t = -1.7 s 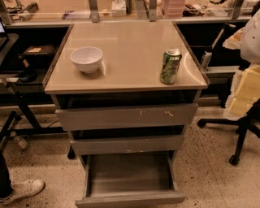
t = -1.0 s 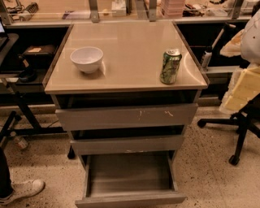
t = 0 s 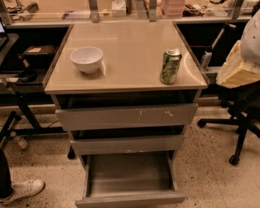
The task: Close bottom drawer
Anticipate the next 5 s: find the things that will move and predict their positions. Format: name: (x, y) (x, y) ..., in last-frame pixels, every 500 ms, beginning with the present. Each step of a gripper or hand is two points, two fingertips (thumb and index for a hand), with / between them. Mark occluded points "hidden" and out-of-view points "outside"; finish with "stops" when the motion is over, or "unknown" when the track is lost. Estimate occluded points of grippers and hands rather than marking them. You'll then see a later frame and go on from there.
robot gripper with yellow fingers: (218, 83)/(218, 80) (215, 96)/(215, 92) (205, 129)/(204, 125) (196, 161)/(195, 157) (194, 170)/(193, 166) (188, 179)/(187, 175) (179, 188)/(179, 184) (174, 192)/(173, 189) (170, 200)/(169, 197) (165, 206)/(164, 205) (162, 206)/(161, 206)
human hand holding a controller: outside (1, 158)/(8, 155) outside outside outside (9, 149)/(20, 146) outside outside (0, 155)/(4, 150) outside outside

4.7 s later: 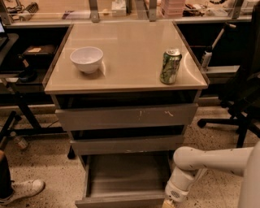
robot gripper with yellow fingers: (163, 206)/(162, 206) (161, 206)/(161, 206) (160, 206)/(159, 206) (158, 206)/(157, 206) (157, 206)/(156, 206) (156, 206)/(155, 206) (154, 206)/(153, 206) (154, 206)/(152, 204) (154, 206)/(152, 204) (152, 206)/(152, 203) (149, 206)/(153, 202)

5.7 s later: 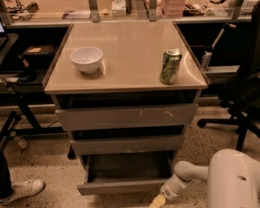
grey wooden drawer: (129, 168) (129, 167) (129, 167) (129, 167) (129, 167) (129, 167) (129, 167) (129, 167) (129, 166) (128, 158) (128, 156)
robot gripper with yellow fingers: (149, 206)/(156, 189) (149, 206)/(155, 193) (152, 206)/(153, 201) (154, 205)/(153, 202) (153, 198)/(151, 196) (151, 193)/(150, 190) (151, 191)/(149, 189) (150, 193)/(150, 188) (146, 197)/(150, 186) (145, 197)/(154, 176) (145, 197)/(153, 179)

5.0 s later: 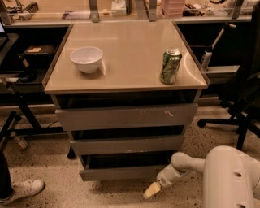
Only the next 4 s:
robot gripper with yellow fingers: (145, 197)/(153, 179) (148, 194)/(151, 184) (151, 191)/(150, 188) (149, 186)/(148, 184) (147, 182)/(146, 180) (145, 178)/(144, 176) (144, 176)/(143, 174) (143, 177)/(143, 174) (141, 180)/(143, 173)

